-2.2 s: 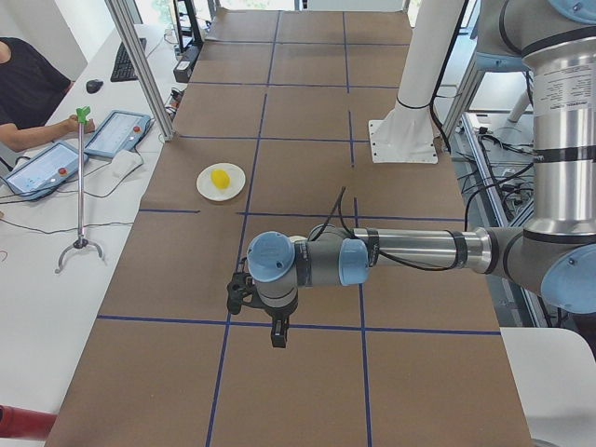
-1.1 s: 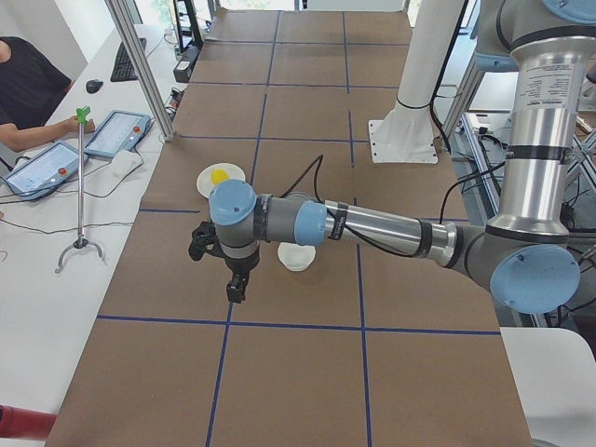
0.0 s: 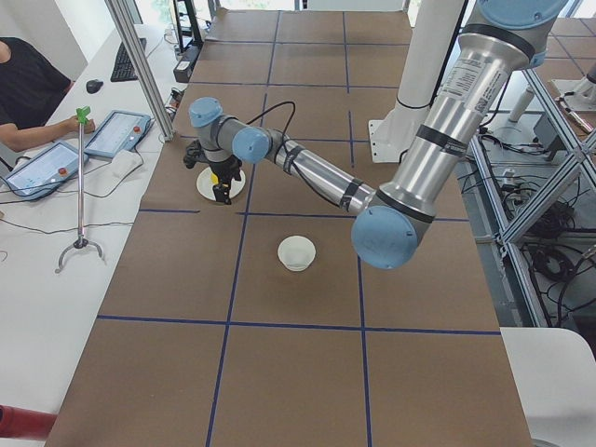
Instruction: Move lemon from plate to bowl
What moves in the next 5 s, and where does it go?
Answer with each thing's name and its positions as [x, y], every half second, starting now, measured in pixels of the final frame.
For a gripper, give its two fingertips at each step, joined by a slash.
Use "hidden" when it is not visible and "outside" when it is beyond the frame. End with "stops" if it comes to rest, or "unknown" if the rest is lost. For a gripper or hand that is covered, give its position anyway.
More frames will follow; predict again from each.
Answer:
robot's left gripper: [227, 201]/[236, 180] [208, 186]/[216, 167] [208, 179]/[215, 161] [213, 181]/[220, 164] [216, 186]/[223, 169] [217, 188]/[224, 171] [217, 189]/[224, 172] [216, 189]/[222, 175] [216, 190]/[222, 176] [210, 188]/[215, 174] [213, 186]/[218, 172]

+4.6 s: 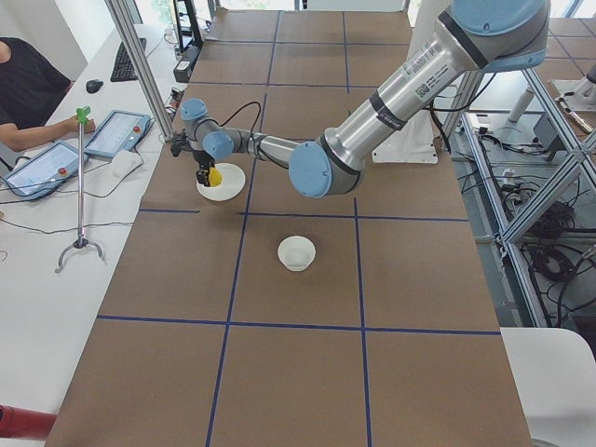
yellow lemon: [212, 176] [232, 190] [252, 204] [273, 222] [289, 241] [296, 248] [297, 250] stops
robot's left gripper: [208, 186]/[214, 172] [216, 189]/[221, 174] [246, 213]/[250, 197] [277, 241]/[279, 223] [287, 251]/[287, 233] [294, 260]/[294, 242] [296, 261]/[296, 241] [297, 255]/[299, 233] [283, 259]/[290, 236] [262, 286]/[273, 259] [273, 311]/[281, 280]

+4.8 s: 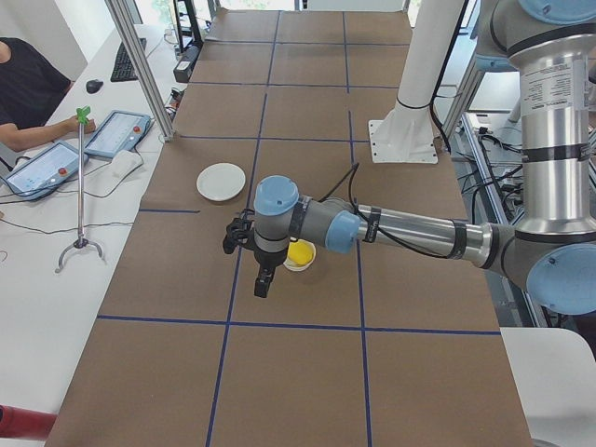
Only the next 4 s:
robot's left gripper: [265, 299]/[275, 270] [277, 322]/[283, 290] [290, 329]/[294, 295] stops

